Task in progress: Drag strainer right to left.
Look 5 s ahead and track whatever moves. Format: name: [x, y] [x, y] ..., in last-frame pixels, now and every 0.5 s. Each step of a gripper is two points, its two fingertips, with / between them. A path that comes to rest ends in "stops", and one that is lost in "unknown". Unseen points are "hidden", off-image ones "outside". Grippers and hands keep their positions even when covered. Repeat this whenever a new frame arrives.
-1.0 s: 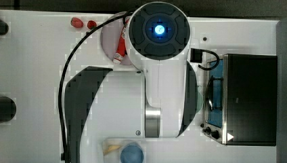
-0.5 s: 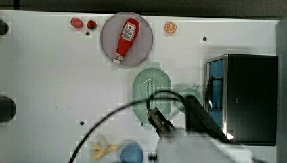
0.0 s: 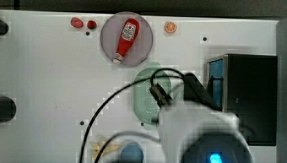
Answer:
green oval strainer: [152, 96] [152, 96] [152, 96] [152, 96] [146, 94] [136, 93] [119, 95] [105, 92] [91, 89] [78, 87] [69, 89]
gripper: [179, 121]/[159, 95] [161, 121]/[152, 101] [154, 107]/[150, 87] [147, 109]/[144, 91] [139, 110]/[137, 93] [122, 109]/[121, 91] [106, 113]/[104, 95] [95, 109]/[94, 91] [81, 103]/[81, 85] [67, 102]/[68, 84] [50, 102]/[51, 84]

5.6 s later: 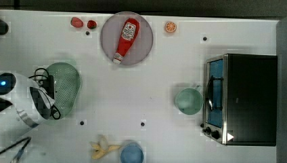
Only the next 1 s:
gripper: [52, 110]/[51, 91] [52, 94]/[42, 68] [166, 93]/[149, 61]

